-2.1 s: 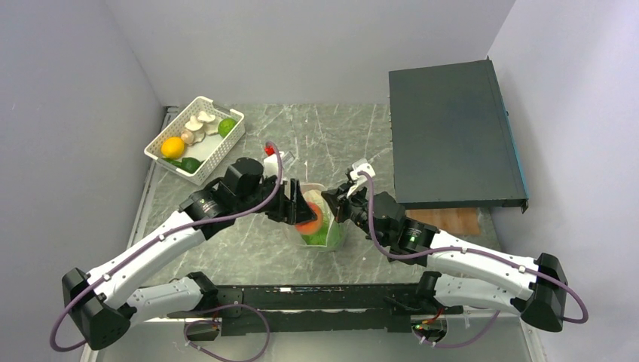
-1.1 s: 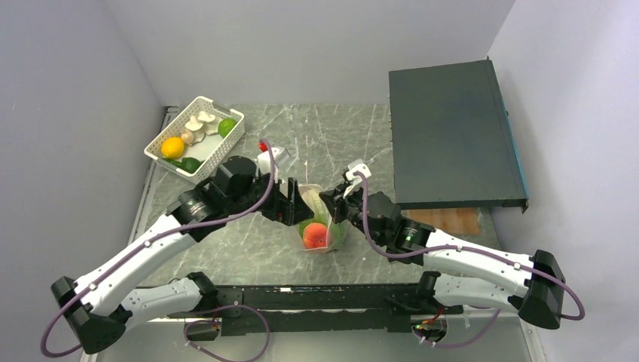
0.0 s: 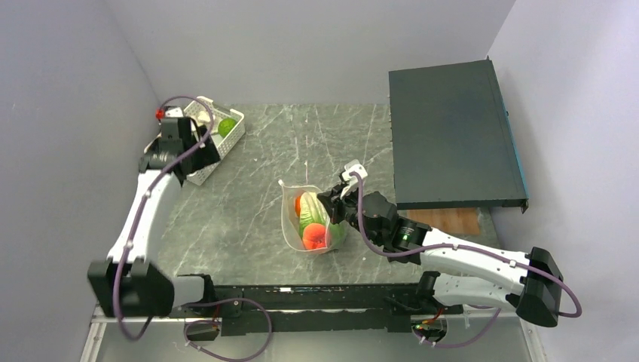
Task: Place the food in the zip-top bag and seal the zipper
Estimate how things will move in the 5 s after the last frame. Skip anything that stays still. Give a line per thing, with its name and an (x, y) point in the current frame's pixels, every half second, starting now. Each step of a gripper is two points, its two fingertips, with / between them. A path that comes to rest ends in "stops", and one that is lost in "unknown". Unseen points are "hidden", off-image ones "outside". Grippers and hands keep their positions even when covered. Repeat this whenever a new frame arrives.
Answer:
dark green avocado: hidden (191, 164) (193, 165) (196, 166) (198, 167) (199, 163) (239, 174) (287, 196) (302, 206) (303, 214) (303, 213)
robot's left gripper: (182, 169)/(211, 157) (173, 152)/(198, 142) (182, 163)/(205, 155) (186, 169)/(208, 163) (188, 170)/(206, 167) (178, 155)/(198, 152) (217, 166)/(235, 161) (281, 199)/(295, 200) (287, 205)/(302, 202) (285, 216)/(301, 208) (289, 213)/(305, 204)

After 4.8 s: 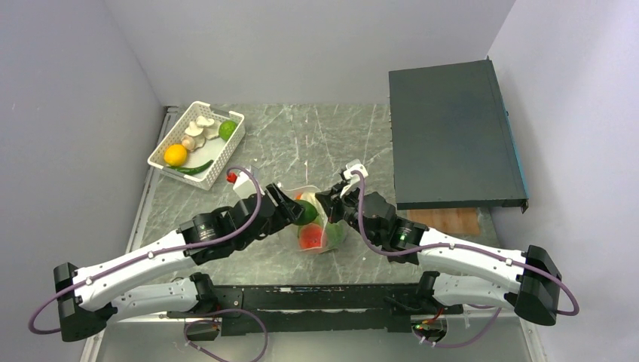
dark green avocado: (305, 212) (302, 215) (299, 217) (295, 217) stops
bumpy light green fruit: (229, 130) (229, 130) (229, 130) (229, 130) (229, 130) (229, 130) (228, 130) (226, 130) (224, 131) (216, 130) (234, 154)
robot's left gripper: (287, 214)/(302, 206) (286, 215)/(308, 206) (277, 210)/(303, 206) (227, 188)/(260, 183) (197, 176)/(228, 166) (198, 149)/(221, 133) (207, 129)/(226, 114) (219, 139)/(234, 121) (221, 136)/(231, 124) (202, 123)/(215, 112) (232, 170)/(243, 162)

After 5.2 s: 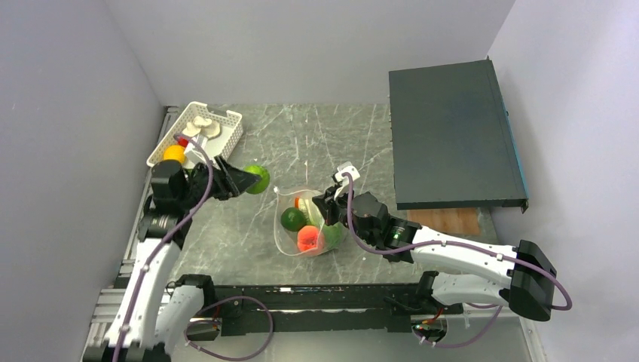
bumpy light green fruit: (256, 179) (290, 212) (305, 223) (310, 220) (314, 218) stops
robot's left gripper: (248, 179)/(259, 177) (282, 207)/(292, 210) (295, 220)/(310, 222) (298, 215)/(318, 215) (285, 214)/(307, 214) (248, 223)/(272, 222) (234, 211)/(264, 209) (200, 178)/(230, 169) (193, 174)/(213, 155) (199, 172)/(216, 153) (253, 212)/(268, 213)

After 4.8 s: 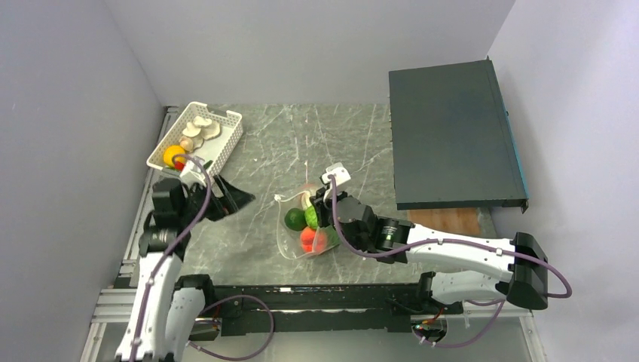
clear zip-top bag: (310, 221) (310, 221) (309, 222) (291, 219) stops
orange-red round fruit: (313, 240) (313, 242) (314, 241) (288, 243) (299, 242) stops
dark green avocado: (296, 219) (296, 221) (297, 220) (277, 216) (281, 219) (279, 214) (279, 219) stops
bumpy light green fruit: (316, 217) (315, 219) (316, 218) (298, 214) (299, 217) stops
long green chili pepper: (191, 169) (191, 169) (191, 169) (191, 169) (191, 169) (191, 169) (191, 169) hidden (191, 169) (191, 169) (186, 182)
white plastic basket: (195, 145) (195, 145) (195, 145) (195, 145) (195, 145) (195, 145) (195, 145) (195, 145) (195, 145) (195, 145) (189, 158)
green and white cabbage: (321, 218) (321, 219) (321, 219) (277, 225) (300, 220) (300, 216) stops
robot's left gripper: (236, 203)/(253, 196) (279, 235)/(296, 238) (285, 236)/(285, 236) (282, 213)/(282, 213) (280, 222)/(280, 222) (271, 217)/(275, 217) (222, 199)/(252, 195) (183, 172)/(211, 157) (184, 154)/(195, 130) (193, 173)/(198, 150) (198, 194)/(202, 176)
robot's right gripper: (312, 197)/(312, 197) (309, 201)/(309, 201) (310, 200)/(310, 200) (303, 194)/(303, 194) (291, 206)/(291, 206) (297, 198)/(297, 198) (304, 196)/(304, 196) stops

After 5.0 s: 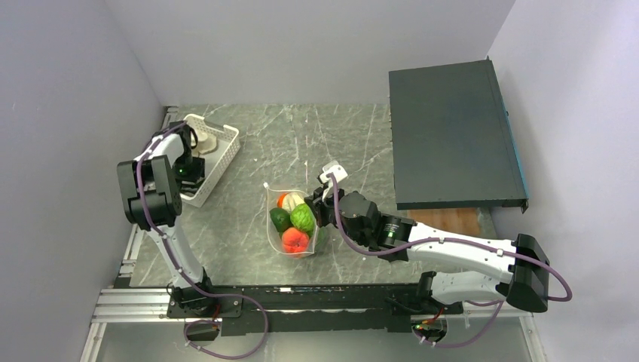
clear zip-top bag: (296, 221) (296, 221) (296, 221) (296, 221) (295, 220) (293, 219) (291, 218) (288, 220) (287, 192) (282, 196) (278, 210)
orange-red round fruit: (295, 241) (295, 241) (295, 241) (295, 241) (294, 239) (294, 237) (294, 234) (293, 236) (297, 209) (291, 213) (288, 227)
dark green avocado: (281, 219) (281, 219) (281, 219) (280, 220) (279, 218) (277, 218) (273, 220) (270, 223) (278, 193) (271, 194) (269, 207)
bumpy light green fruit: (303, 218) (303, 218) (303, 218) (302, 219) (300, 216) (297, 213) (291, 210) (289, 212) (294, 184) (288, 189) (282, 202)
long green chili pepper: (186, 184) (185, 174) (183, 172) (195, 161) (213, 183) (228, 204) (241, 219) (251, 192) (256, 206) (263, 208) (264, 205)
yellow lemon: hidden (181, 162) hidden (182, 180) hidden hidden (182, 180) hidden (182, 180) stops
green and white cabbage: (305, 218) (305, 218) (305, 218) (305, 218) (304, 217) (301, 214) (293, 209) (292, 211) (296, 183) hidden hidden
orange carrot: (284, 201) (284, 201) (284, 201) (284, 202) (283, 200) (280, 198) (274, 195) (268, 201) (278, 167) (274, 172) (267, 186)
robot's left gripper: (198, 195)/(202, 178) (192, 185)/(192, 185) (195, 183)/(195, 183) (207, 186)/(207, 186) (223, 227)/(223, 227) (215, 228)/(215, 228) (230, 246)/(230, 246) (244, 217)/(244, 217) (252, 233)/(252, 233) (263, 236)/(263, 236) (267, 228)/(267, 228)
robot's right gripper: (306, 197)/(306, 197) (306, 197)/(306, 197) (306, 198)/(306, 198) (305, 199)/(305, 199) (304, 200)/(304, 200) (298, 184)/(298, 184) (285, 184)/(285, 184) (282, 184)/(282, 184) (290, 155)/(290, 155) (284, 158)/(284, 158) (280, 171)/(280, 171)

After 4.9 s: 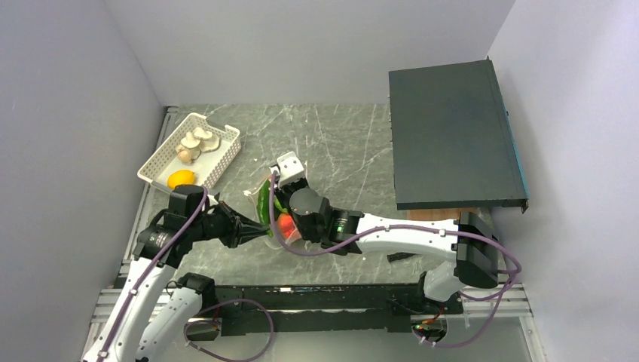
orange carrot: (268, 186) (262, 187) hidden (271, 185) (269, 188) (268, 189) (265, 196) (263, 200) stops
robot's left gripper: (268, 228)/(268, 228) (261, 223)/(260, 218) (258, 213)/(254, 187) (242, 210)/(255, 199) (254, 230)/(261, 225) (265, 227)/(265, 227) stops
robot's right gripper: (281, 171)/(281, 171) (276, 176)/(276, 176) (271, 185)/(271, 185) (278, 177)/(278, 177) (275, 181)/(275, 181) (273, 183)/(273, 183) (271, 175)/(280, 169) (276, 210)/(280, 204) (275, 224)/(279, 218) stops

